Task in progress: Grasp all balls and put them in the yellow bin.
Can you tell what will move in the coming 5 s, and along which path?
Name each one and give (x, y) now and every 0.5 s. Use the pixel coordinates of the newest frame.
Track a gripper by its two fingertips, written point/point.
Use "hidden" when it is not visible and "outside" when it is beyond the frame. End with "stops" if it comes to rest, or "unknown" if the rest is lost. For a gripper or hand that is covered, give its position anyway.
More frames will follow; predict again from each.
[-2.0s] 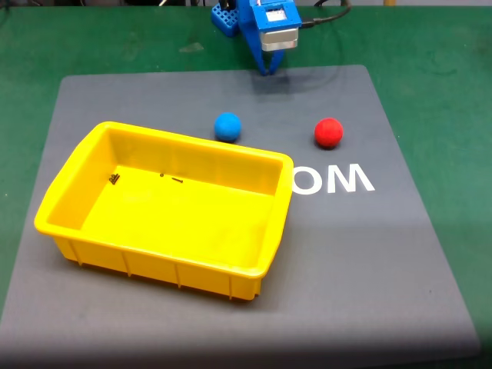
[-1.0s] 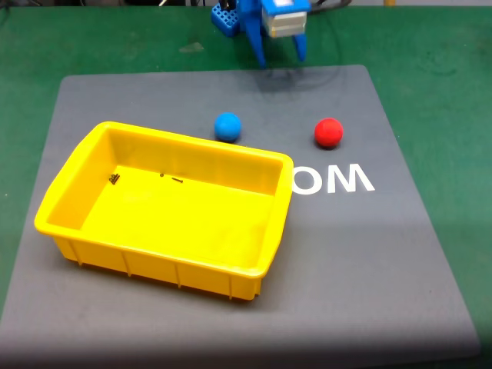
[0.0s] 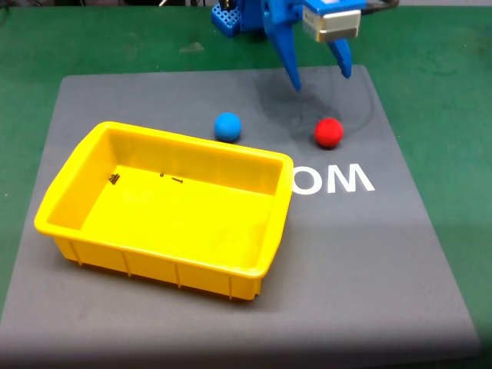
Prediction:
red ball: (328, 132) (328, 132) (328, 132) (328, 132) (326, 134) (327, 135) (327, 135) (313, 134) (285, 130) (202, 159) (200, 224)
blue robot gripper: (298, 91)/(347, 78) (301, 117)/(349, 105) (301, 134)/(347, 122) (305, 141)/(347, 131) (306, 144)/(342, 136) (311, 150)/(346, 143) (314, 154)/(341, 149) (302, 153)/(326, 151) (269, 152)/(303, 151) (184, 180)/(217, 183) (169, 189)/(246, 189)

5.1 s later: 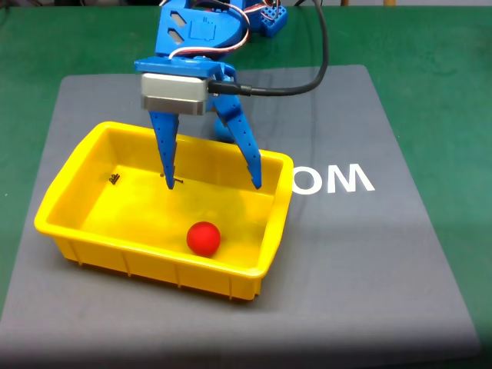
blue ball: (228, 127) (228, 127) (228, 127) (228, 127) (228, 127) (228, 127) (228, 127) (224, 126) (219, 126) (218, 102) (198, 130)
blue robot gripper: (171, 189)/(258, 188) (188, 92)/(274, 90) (192, 83)/(270, 83) (193, 97)/(261, 98) (196, 112)/(256, 113) (202, 128)/(258, 128) (202, 136)/(256, 138) (208, 139)/(242, 142) (208, 140)/(231, 142) (203, 118)/(231, 121) (181, 149)/(214, 152)

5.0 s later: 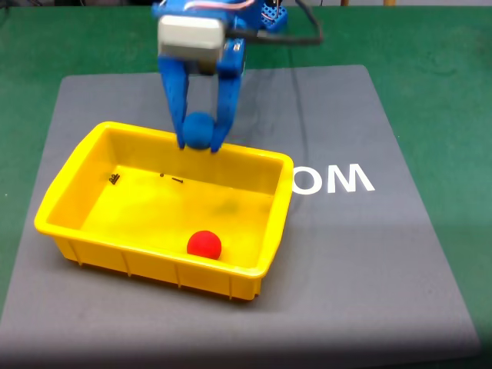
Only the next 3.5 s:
blue ball: (198, 130) (205, 212) (219, 221) (228, 227) stops
blue robot gripper: (181, 149)/(214, 152) (171, 178)/(235, 182) (175, 146)/(262, 146) (238, 50)/(296, 49) (272, 53)/(281, 52) (252, 85)/(260, 83) (246, 78)/(253, 76) (244, 75)/(251, 75)

